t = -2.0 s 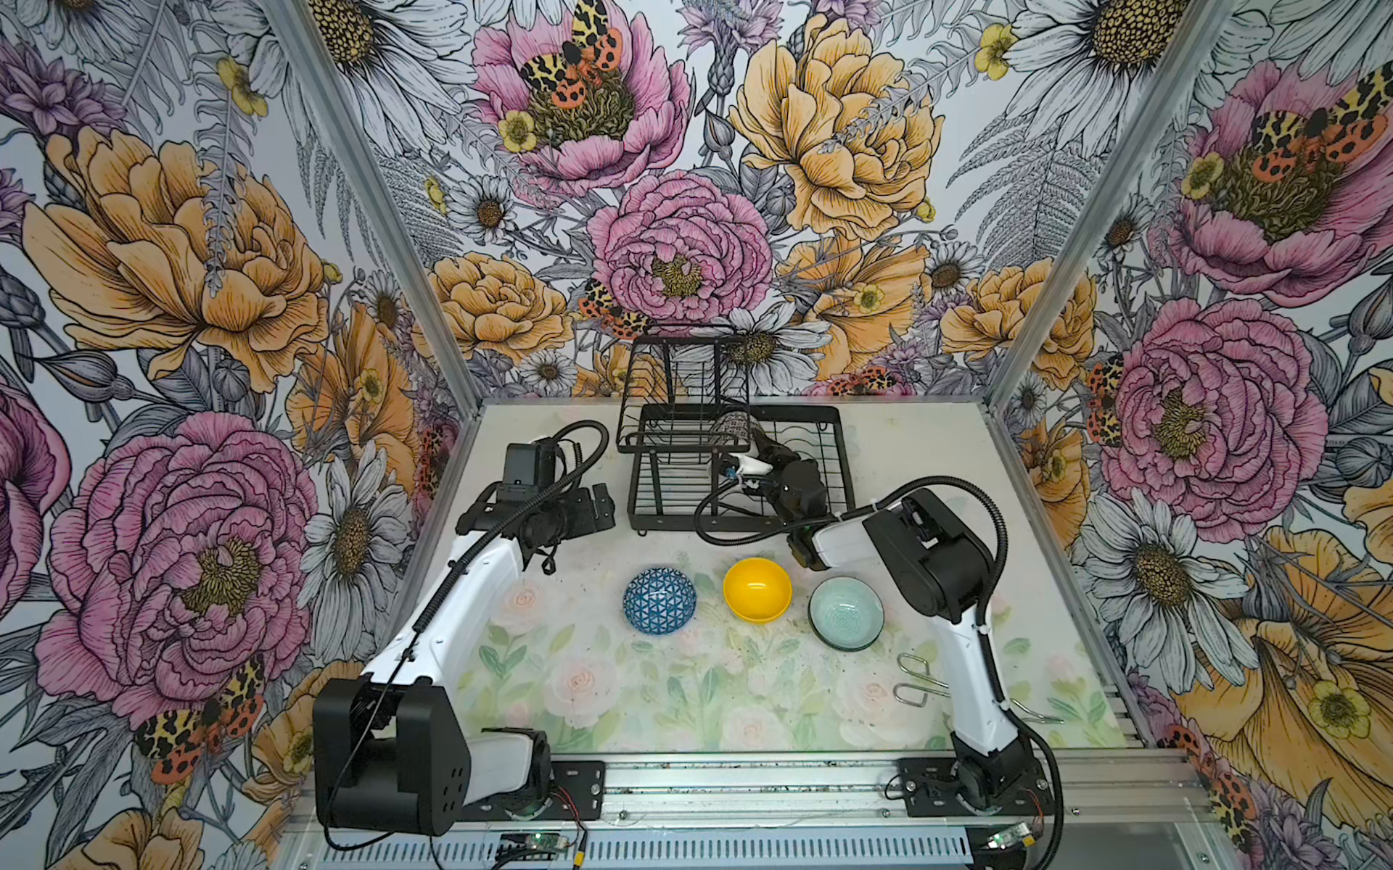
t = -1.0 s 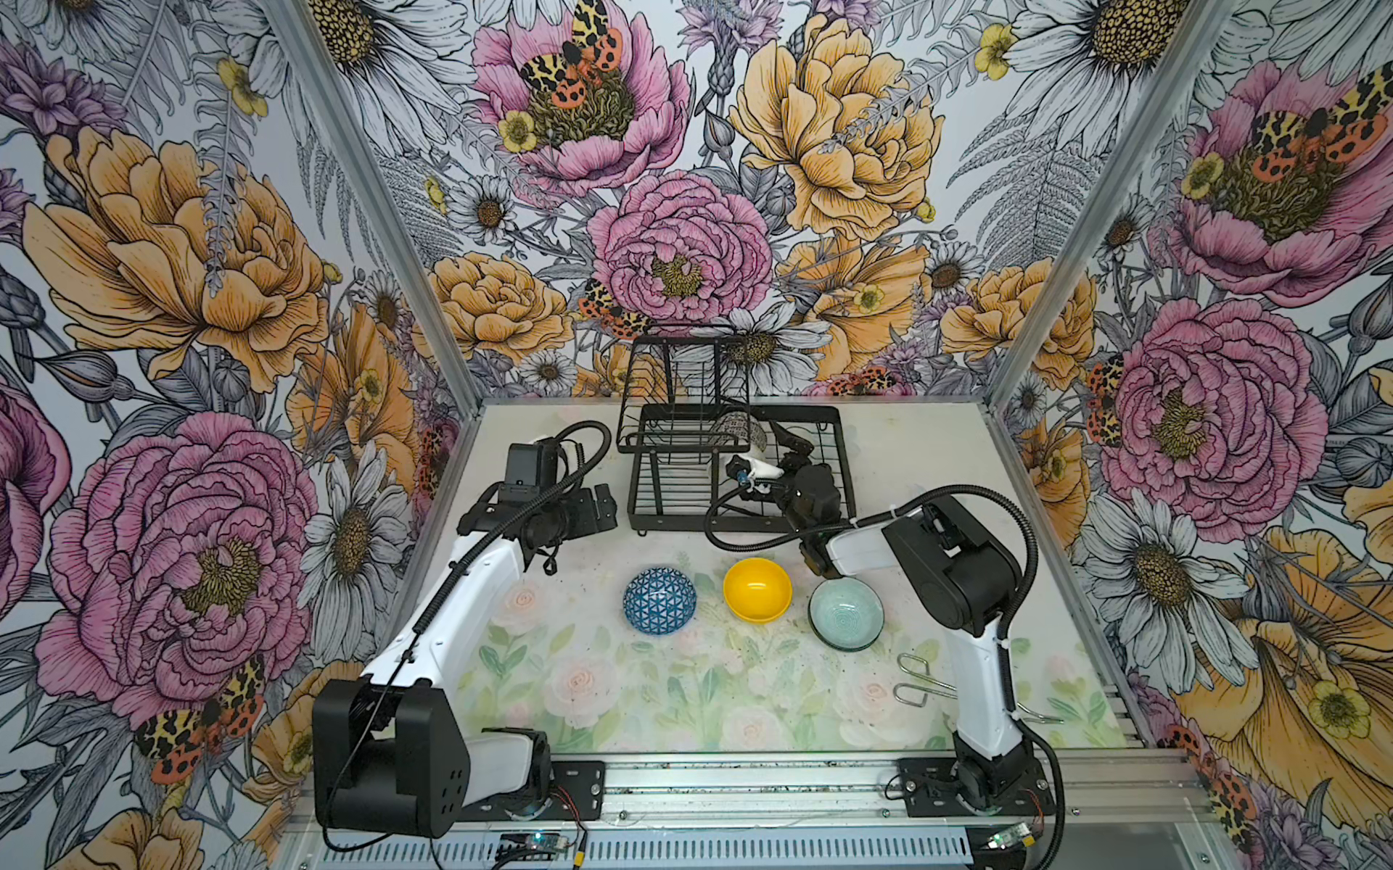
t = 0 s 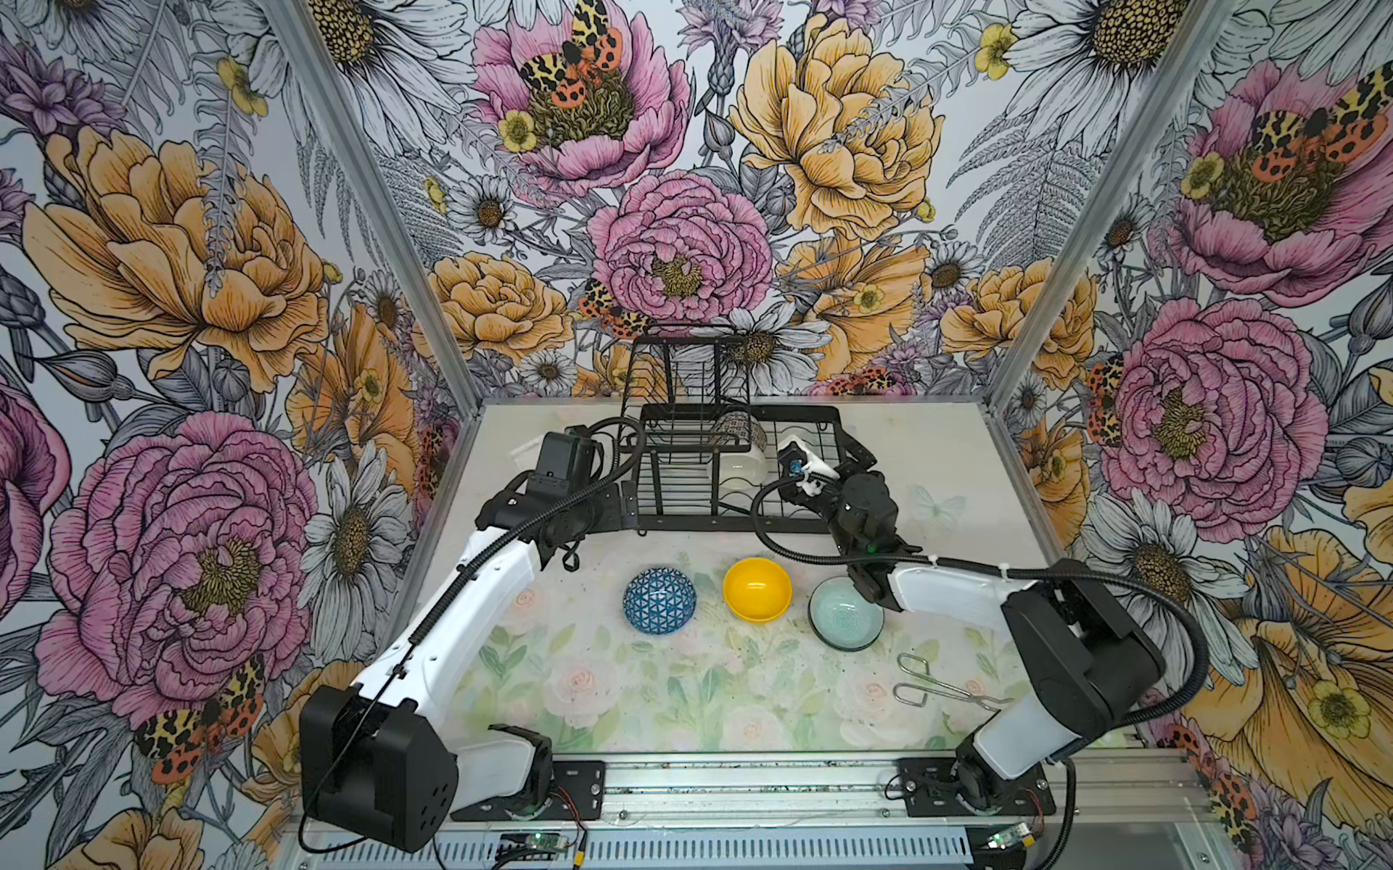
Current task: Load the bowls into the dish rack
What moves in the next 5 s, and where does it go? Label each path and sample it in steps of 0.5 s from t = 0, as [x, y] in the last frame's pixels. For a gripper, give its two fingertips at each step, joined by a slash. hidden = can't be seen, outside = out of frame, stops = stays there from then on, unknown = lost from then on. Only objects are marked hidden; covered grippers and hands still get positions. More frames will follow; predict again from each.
mint green bowl: [844, 611] [844, 611] [844, 611] [844, 611] [844, 611] [844, 611] [846, 611] [847, 610] [842, 590] [826, 546] [817, 506]
robot's left gripper: [577, 509]/[635, 503] [650, 463]/[710, 476] [749, 506]/[800, 529] [790, 561]/[826, 579] [813, 573]/[829, 581] [815, 588]/[826, 594] [820, 591]/[823, 593] [820, 591]/[822, 592] [819, 576]/[821, 577] [789, 531]/[790, 531] [790, 481]/[792, 482]
robot's right gripper: [789, 458]/[836, 425] [879, 449]/[951, 442] [905, 502]/[970, 511] [910, 513]/[975, 525] [903, 512]/[967, 523] [899, 520]/[962, 529] [897, 522]/[959, 532] [896, 522]/[958, 532] [896, 522]/[957, 531] [884, 514]/[942, 522] [852, 506]/[892, 511]

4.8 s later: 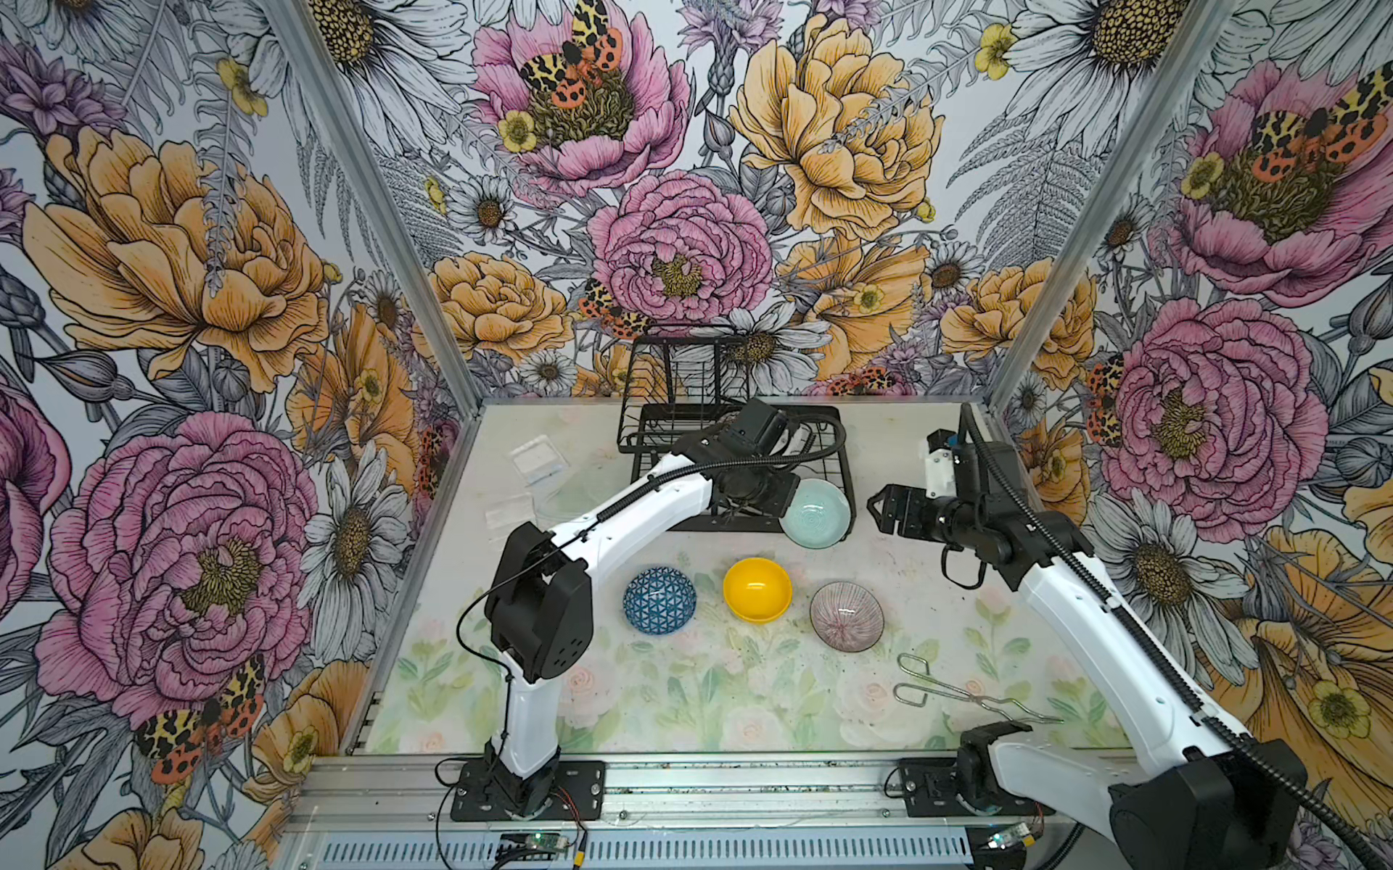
mint green bowl: [814, 513] [821, 498] [829, 502] [830, 504] [831, 506] [832, 507] [839, 487] [833, 457] [818, 440] [806, 436] [800, 435]
robot's left gripper: [785, 497]/[787, 498] [792, 480]/[793, 481] [800, 482]/[802, 482] [800, 482]/[802, 482] [804, 482]/[806, 482] [785, 453]/[823, 472] [692, 428]/[750, 448] [574, 466]/[633, 462] [534, 493]/[590, 478] [544, 512]/[598, 497] [553, 512]/[607, 498]
robot's right gripper: [869, 504]/[916, 511] [844, 505]/[878, 509] [848, 501]/[873, 504] [854, 504]/[864, 505] [862, 505]/[865, 506] [860, 507]/[863, 507] [869, 489]/[873, 489] [867, 445]/[871, 444] [834, 426]/[836, 424] [827, 405]/[829, 403] [825, 409]/[827, 406]

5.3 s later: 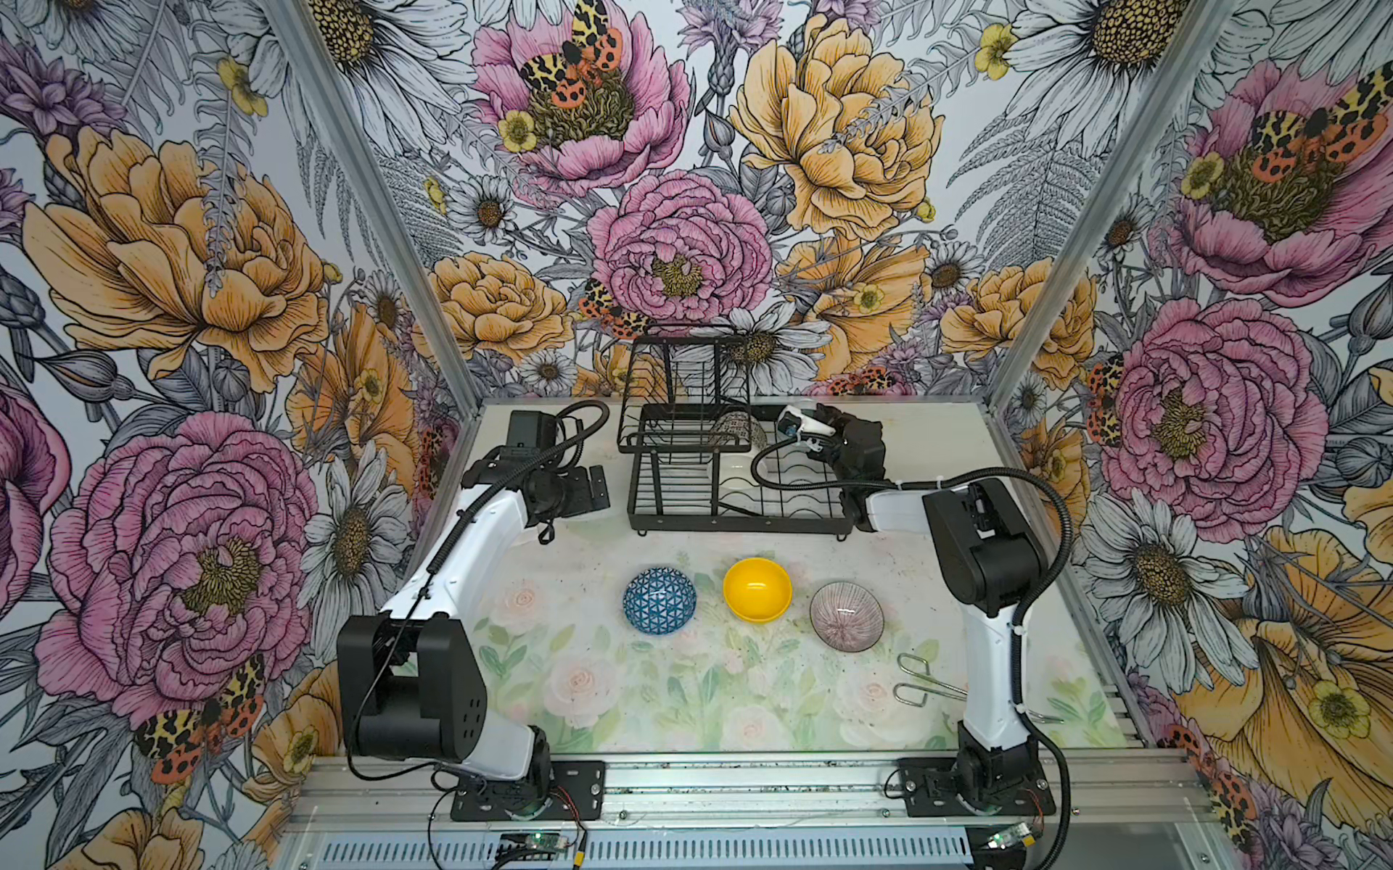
robot's right gripper: [820, 406]/[821, 404] [817, 394]/[819, 392] [813, 402]/[814, 399] [812, 404]/[813, 402] [812, 403]/[813, 401] [812, 403]/[814, 401] [813, 407]/[814, 405] [813, 410]/[814, 408] [812, 412]/[816, 406] [811, 410]/[825, 391] [816, 408]/[845, 377]

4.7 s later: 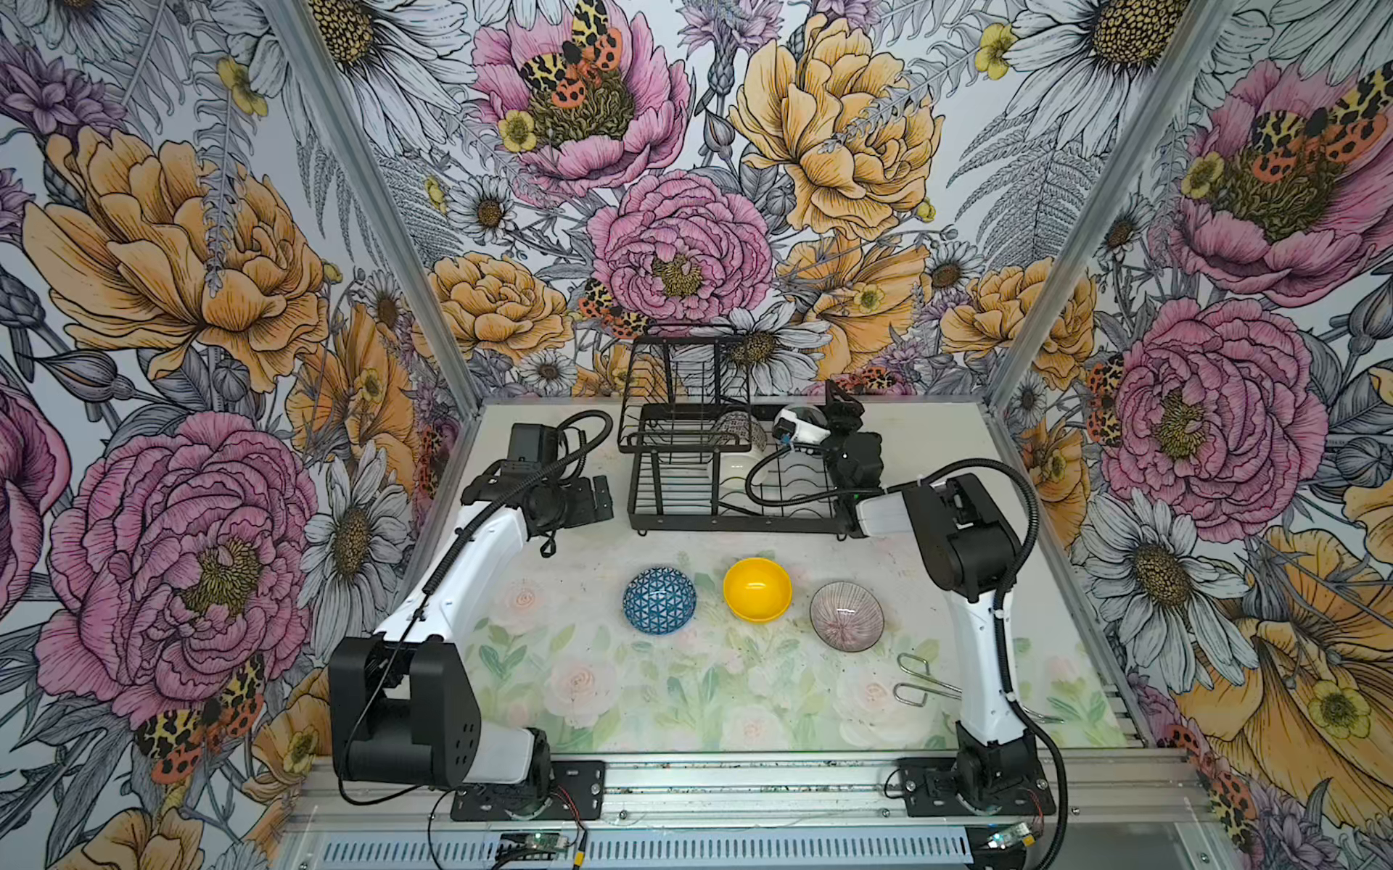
blue patterned bowl: [659, 600] [659, 600] [659, 600] [659, 600] [659, 600] [662, 600] [667, 600] [669, 588] [677, 555] [698, 527] [710, 529]
robot's left gripper: [557, 515]/[611, 503] [562, 528]/[616, 516] [574, 529]/[628, 518] [586, 545]/[639, 534] [611, 567]/[660, 560] [625, 601]/[648, 597] [632, 605]/[640, 604] [637, 605]/[640, 605] [642, 544]/[645, 543] [667, 526]/[670, 526] [686, 527]/[689, 527]
robot's right gripper: [811, 409]/[833, 381] [819, 404]/[851, 373] [833, 385]/[881, 357] [851, 406]/[917, 391] [831, 494]/[887, 494] [829, 495]/[885, 497] [830, 499]/[885, 502] [831, 504]/[886, 506] [804, 501]/[851, 497] [772, 489]/[803, 488] [749, 513]/[771, 513]

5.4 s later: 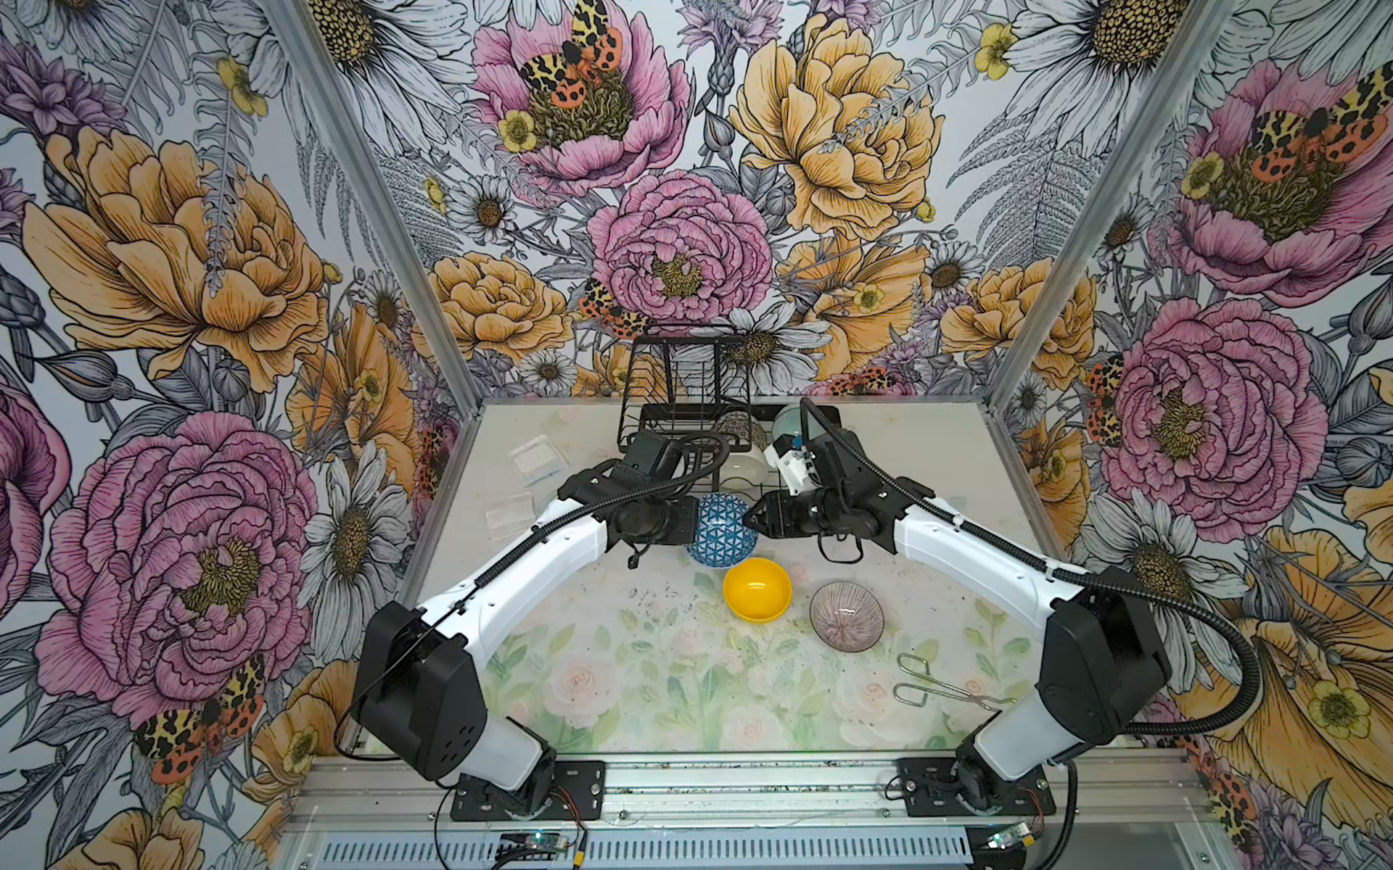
blue patterned bowl: [720, 531] [728, 531] [736, 531] [745, 527] [790, 505] [803, 481] [805, 458] stops
robot's left gripper: [687, 528]/[690, 528] [696, 523]/[699, 523] [699, 519]/[710, 520] [677, 501]/[725, 505] [624, 499]/[682, 498] [553, 516]/[610, 501] [553, 527]/[608, 513] stops
robot's right gripper: [743, 521]/[759, 520] [751, 526]/[755, 526] [756, 530]/[759, 530] [759, 523]/[762, 522] [814, 499]/[817, 498] [853, 453]/[857, 452] [836, 431]/[839, 429] [827, 416]/[830, 413] stops

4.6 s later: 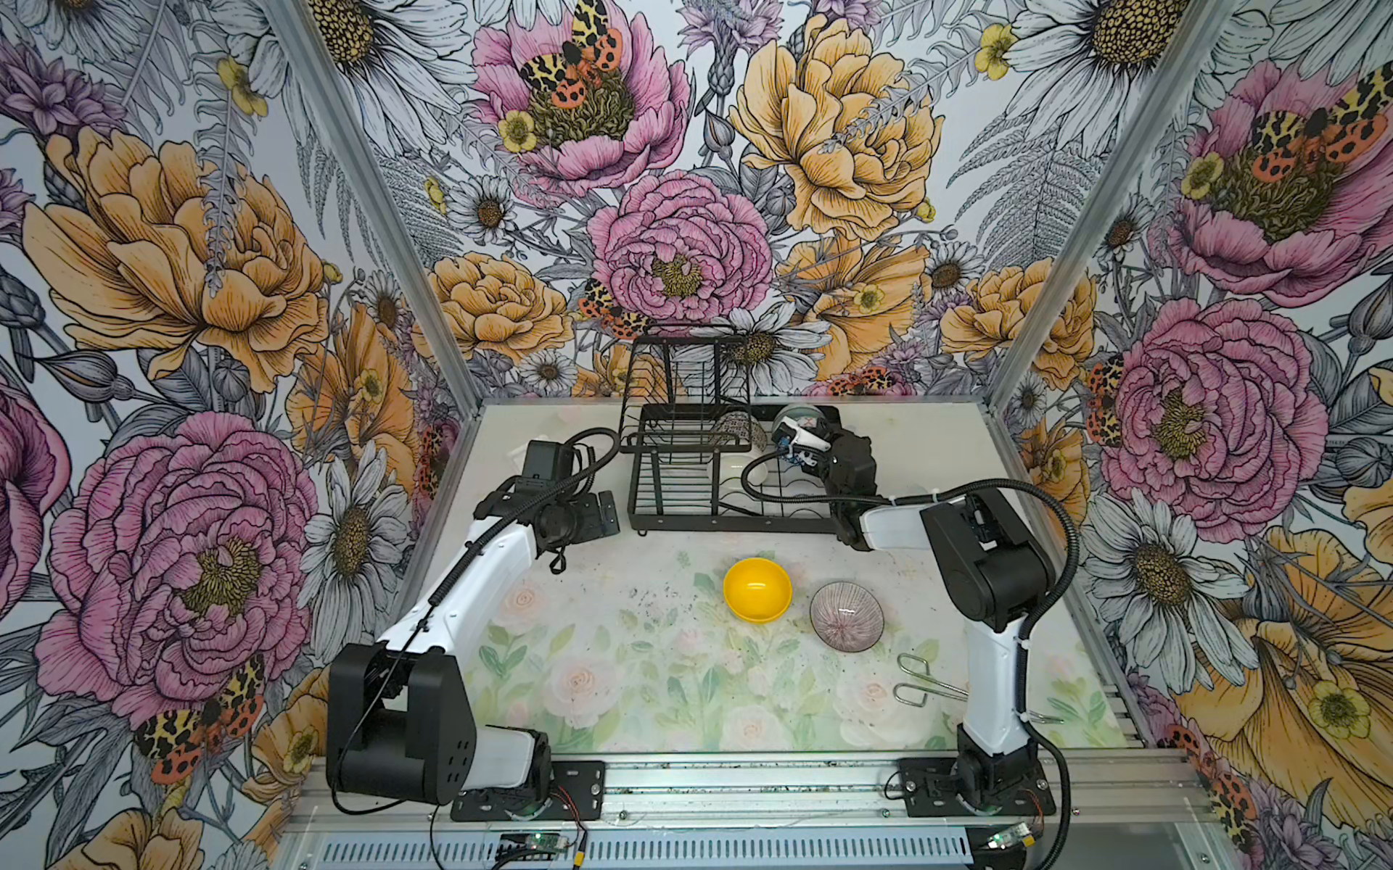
robot's left gripper: [558, 531]/[612, 517] [558, 531]/[613, 517] [558, 531]/[613, 517] [558, 531]/[613, 517] [558, 531]/[613, 517] [558, 533]/[613, 519] [556, 529]/[611, 515] [557, 526]/[612, 512] [587, 526]/[643, 519] [643, 545]/[697, 548] [689, 570]/[736, 576]
robot's right gripper: [821, 421]/[823, 419] [817, 417]/[819, 414] [813, 424]/[815, 421] [810, 425]/[812, 422] [812, 430]/[814, 427] [814, 433]/[815, 431] [810, 438]/[816, 428] [808, 445]/[833, 407] [833, 431]/[884, 401] [830, 475]/[890, 465] [819, 515]/[876, 514]

